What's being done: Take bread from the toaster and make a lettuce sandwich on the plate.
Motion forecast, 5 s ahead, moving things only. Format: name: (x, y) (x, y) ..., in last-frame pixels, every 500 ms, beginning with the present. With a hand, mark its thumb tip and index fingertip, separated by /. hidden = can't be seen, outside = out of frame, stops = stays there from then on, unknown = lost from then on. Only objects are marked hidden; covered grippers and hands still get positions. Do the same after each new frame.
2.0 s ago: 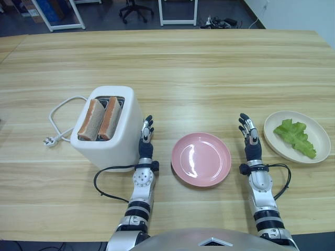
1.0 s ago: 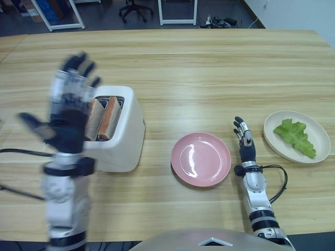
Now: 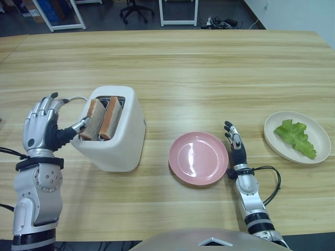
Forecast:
white toaster: (110, 129) (114, 130) (118, 131) stops
bread slice: (94, 122) (98, 123) (103, 124) (104, 124) (104, 124) (104, 125) (104, 125) (104, 124) (104, 123) (87, 105) (66, 84)
bread slice: (111, 120) (116, 120) (120, 120) stops
left robot hand: (88, 119)/(68, 100) (87, 119)/(63, 98) (87, 120)/(58, 97) (98, 124)/(70, 99) (110, 130)/(83, 104) (121, 138)/(96, 114) (115, 136)/(89, 114) (109, 137)/(84, 118) (105, 134)/(91, 123) (82, 104)/(70, 95) (53, 66)/(41, 58)
right robot hand: (236, 139)/(226, 122) (237, 140)/(227, 123) (238, 141)/(228, 123) (239, 141)/(229, 124) (239, 141)/(229, 125) (240, 143)/(230, 126) (241, 143)/(230, 126) (241, 144)/(231, 128) (241, 144)/(231, 128) (240, 145)/(230, 128) (239, 145)/(229, 129)

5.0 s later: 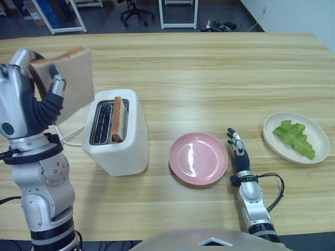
bread slice: (66, 84) (159, 99) (197, 134) (194, 157) (194, 162) stops
pink plate: (198, 158) (198, 158) (198, 158) (198, 160) (195, 164) stops
green lettuce leaf: (294, 139) (295, 138) (295, 138) (295, 138) (295, 138) (296, 137) (298, 135) (301, 133) stops
cream plate: (296, 138) (297, 137) (297, 137) (297, 137) (297, 137) (298, 137) (302, 136) (305, 134) (307, 134) stops
left robot hand: (53, 66)/(41, 58) (136, 79)/(133, 73) (177, 116)/(177, 112) (183, 142)/(181, 136) (192, 145)/(184, 126) (192, 148)/(174, 109) (188, 154)/(172, 121) (184, 161)/(170, 132) (182, 164)/(169, 138) (182, 166)/(169, 140) (182, 168)/(169, 142)
right robot hand: (239, 145)/(229, 129) (252, 138)/(243, 121) (262, 136)/(253, 119) (265, 137)/(254, 119) (265, 138)/(254, 119) (268, 138)/(259, 119) (284, 139)/(280, 121) (299, 139)/(301, 123) (302, 141)/(308, 125) (296, 144)/(307, 127) (292, 145)/(306, 129)

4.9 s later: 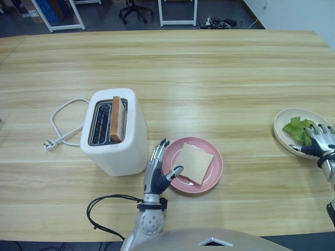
green lettuce leaf: (302, 132) (303, 130) (276, 119) (231, 131) (194, 157) (194, 162) stops
cream plate: (307, 134) (313, 134) stops
left robot hand: (182, 168)/(169, 142) (183, 170)/(169, 144) (183, 168)/(169, 142) (180, 163)/(168, 139) (177, 161)/(166, 137) (178, 163)/(167, 139) (180, 164)/(168, 141) (156, 163)/(117, 92) (131, 134)/(93, 92) (125, 138)/(93, 114) (118, 131)/(102, 118)
right robot hand: (291, 146)/(306, 129) (299, 139)/(306, 128) (285, 120)/(287, 112) (244, 132)/(243, 124) (207, 167)/(204, 156) (206, 173)/(202, 159) (210, 176)/(205, 144) (230, 156)/(231, 123) (240, 143)/(245, 113) (239, 145)/(245, 116) (239, 145)/(245, 117)

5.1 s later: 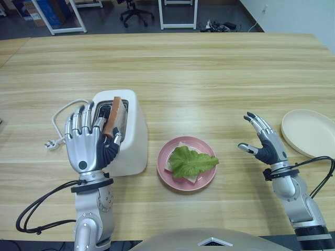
bread slice: (186, 163) (186, 163) (186, 163) (186, 163) (186, 163) (186, 163) (187, 162) (189, 161) (191, 159) (192, 159) (193, 155)
bread slice: (116, 120) (95, 87) (193, 93) (199, 151) (191, 154) (188, 155) (189, 155) (192, 153) (195, 152) (196, 152) (198, 148)
pink plate: (187, 163) (187, 163) (187, 163) (187, 163) (187, 163) (186, 163) (187, 162) (189, 161) (191, 159) (192, 159) (194, 155)
green lettuce leaf: (192, 162) (192, 162) (192, 162) (192, 162) (192, 162) (192, 162) (193, 162) (194, 160) (196, 159) (196, 158) (198, 155)
left robot hand: (116, 130)/(104, 119) (86, 86)/(74, 75) (156, 85)/(156, 75) (188, 137)/(186, 132) (180, 140)/(177, 136) (176, 144)/(172, 139) (171, 149)/(169, 141) (164, 157)/(167, 143) (157, 164)/(164, 145) (165, 199)/(168, 190) (172, 189)/(172, 182)
right robot hand: (239, 145)/(244, 117) (238, 147)/(243, 119) (239, 143)/(245, 116) (244, 141)/(251, 115) (225, 161)/(227, 128) (206, 188)/(199, 152) (206, 192)/(198, 152) (220, 177)/(216, 133) (233, 162)/(234, 113) (236, 194)/(232, 178) (219, 197)/(214, 190)

